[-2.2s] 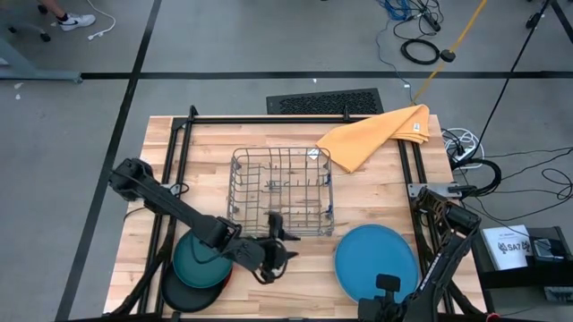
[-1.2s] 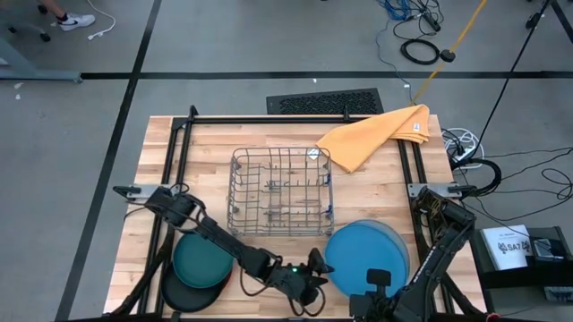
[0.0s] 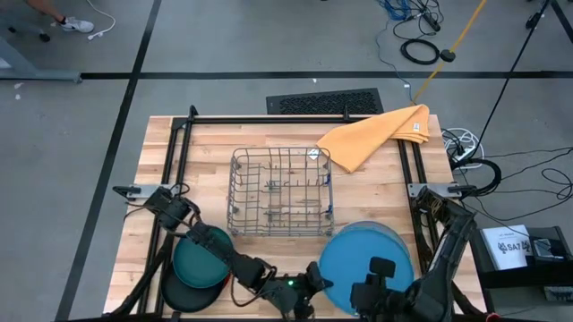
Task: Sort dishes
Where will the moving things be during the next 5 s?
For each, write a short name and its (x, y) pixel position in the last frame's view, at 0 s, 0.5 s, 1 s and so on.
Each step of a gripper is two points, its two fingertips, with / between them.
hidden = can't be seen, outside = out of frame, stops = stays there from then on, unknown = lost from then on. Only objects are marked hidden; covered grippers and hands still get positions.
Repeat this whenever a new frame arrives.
blue plate: (364, 272) (358, 225) (329, 171) (310, 167) (306, 166) (307, 168) (310, 171) (316, 174) (318, 174) (316, 175) (311, 176)
wire dish rack: (281, 191) (281, 191) (282, 190) (283, 187) (284, 184) (285, 182) (286, 182) (288, 181) stops
robot's left gripper: (333, 285)/(333, 285) (333, 247)/(333, 248) (315, 193)/(315, 194) (300, 187)/(301, 187) (297, 180)/(298, 180) (305, 177)/(305, 177) (307, 181)/(308, 181) (315, 183)/(316, 183) (314, 181)/(320, 182) (322, 179)/(329, 182) (331, 183)/(337, 192)
robot's right gripper: (356, 301)/(358, 287) (356, 250)/(360, 234) (357, 229)/(363, 218) (354, 265)/(358, 259) (355, 260)/(356, 257) (355, 263)/(356, 261) stops

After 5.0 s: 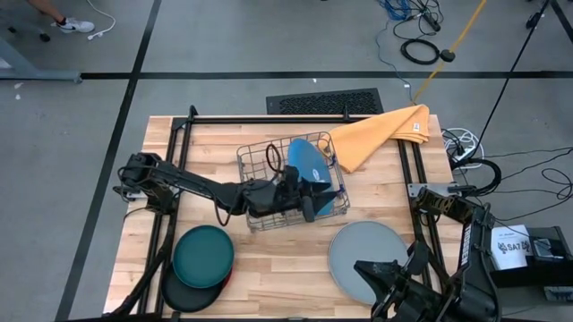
blue plate: (311, 176) (311, 176) (315, 175) (320, 174) (326, 172) (330, 171) stops
robot's left gripper: (331, 183)/(337, 192) (295, 185)/(299, 192) (293, 186)/(293, 186) (311, 170)/(311, 170) (327, 164)/(327, 164) (330, 162)/(333, 170) (321, 165)/(325, 177) (276, 166)/(279, 182) (263, 190)/(265, 205) (254, 203)/(255, 219) (253, 203)/(254, 219)
robot's right gripper: (355, 265)/(356, 263) (354, 267)/(355, 264) (346, 257)/(348, 254) (342, 253)/(343, 251) (342, 253)/(343, 251) (341, 254)/(342, 252) (339, 258)/(340, 256) (350, 280)/(350, 278) (362, 317)/(363, 309) (364, 311)/(366, 298) (365, 302)/(366, 295)

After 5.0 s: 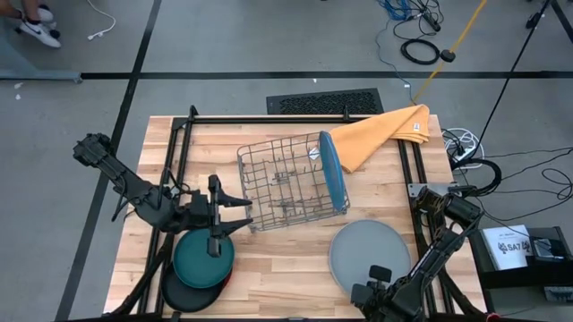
gray plate: (370, 260) (370, 258) (364, 258) (359, 257) (356, 260) (349, 257) (346, 254) (345, 250) (344, 245) (342, 253) (311, 236)
robot's left gripper: (253, 203)/(254, 219) (253, 202)/(254, 219) (253, 202)/(254, 219) (253, 200)/(254, 216) (254, 206)/(255, 223) (278, 239)/(275, 255) (300, 251)/(294, 267) (311, 256)/(306, 271) (316, 253)/(314, 260) (310, 266)/(309, 267) (277, 267)/(277, 268)
robot's right gripper: (365, 302)/(366, 295) (360, 298)/(360, 297) (357, 299)/(357, 298) (356, 298)/(356, 298) (364, 295)/(364, 295) (357, 283)/(357, 283) (354, 280)/(354, 280) (353, 280)/(353, 280) (353, 280)/(353, 280) (350, 286)/(350, 284) (365, 295)/(363, 286)

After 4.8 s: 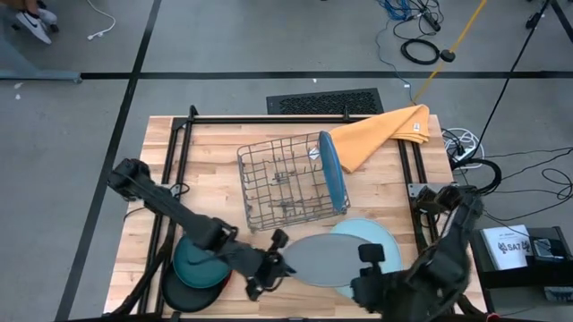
gray plate: (328, 260) (286, 199) (294, 187) (301, 174) (303, 168) (305, 172) (310, 175) (314, 175) stops
robot's left gripper: (295, 273)/(295, 273) (265, 230)/(265, 230) (286, 189)/(286, 189) (300, 177)/(300, 177) (300, 177)/(300, 177) (304, 183)/(304, 183) (304, 183)/(306, 183) (316, 183)/(318, 185) (318, 182)/(321, 184) (321, 181)/(326, 188) (322, 179)/(327, 185)
robot's right gripper: (353, 297)/(352, 288) (372, 287)/(371, 285) (361, 278)/(361, 278) (363, 275)/(363, 275) (371, 283)/(371, 283) stops

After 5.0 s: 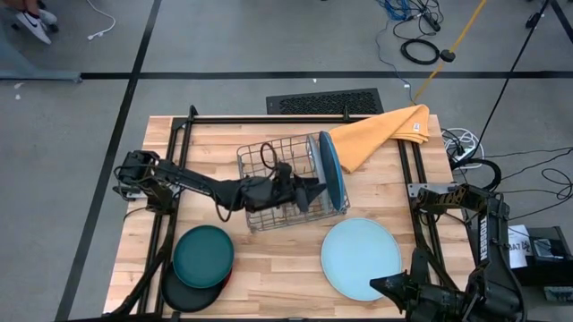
gray plate: (319, 174) (313, 176) (309, 177) (304, 178) (303, 178) (303, 178) (303, 178) (307, 177) (315, 175) (323, 173) (328, 172)
robot's left gripper: (322, 179)/(327, 185) (314, 177)/(323, 182) (313, 183)/(323, 189) (309, 196)/(319, 206) (306, 209)/(314, 223) (300, 214)/(306, 227) (286, 208)/(289, 213) (296, 188)/(296, 188) (310, 172)/(310, 172) (330, 172)/(330, 172) (333, 180)/(333, 180)

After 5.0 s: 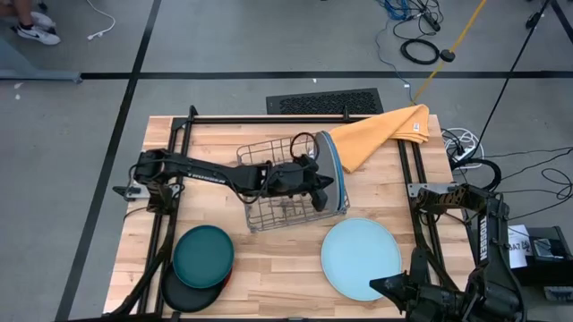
light blue plate: (362, 259) (362, 259) (362, 259) (362, 259) (362, 259) (355, 257) (343, 258) (336, 262) (336, 261) (334, 263) (327, 267)
robot's left gripper: (333, 180)/(333, 180) (322, 195)/(322, 195) (304, 248)/(304, 248) (261, 244)/(261, 244) (242, 250)/(242, 250) (240, 256)/(240, 256) (253, 252)/(253, 252) (293, 272)/(289, 286) (305, 272)/(299, 286) (309, 266)/(307, 273) (302, 281)/(302, 281)
robot's right gripper: (370, 283)/(370, 283) (370, 284)/(370, 284) (353, 297)/(353, 290) (342, 311)/(344, 294) (347, 302)/(350, 287) (347, 297)/(347, 296) (345, 301)/(345, 301) (346, 299)/(346, 299) (346, 298)/(346, 298) (342, 303)/(342, 303) (338, 308)/(338, 304)

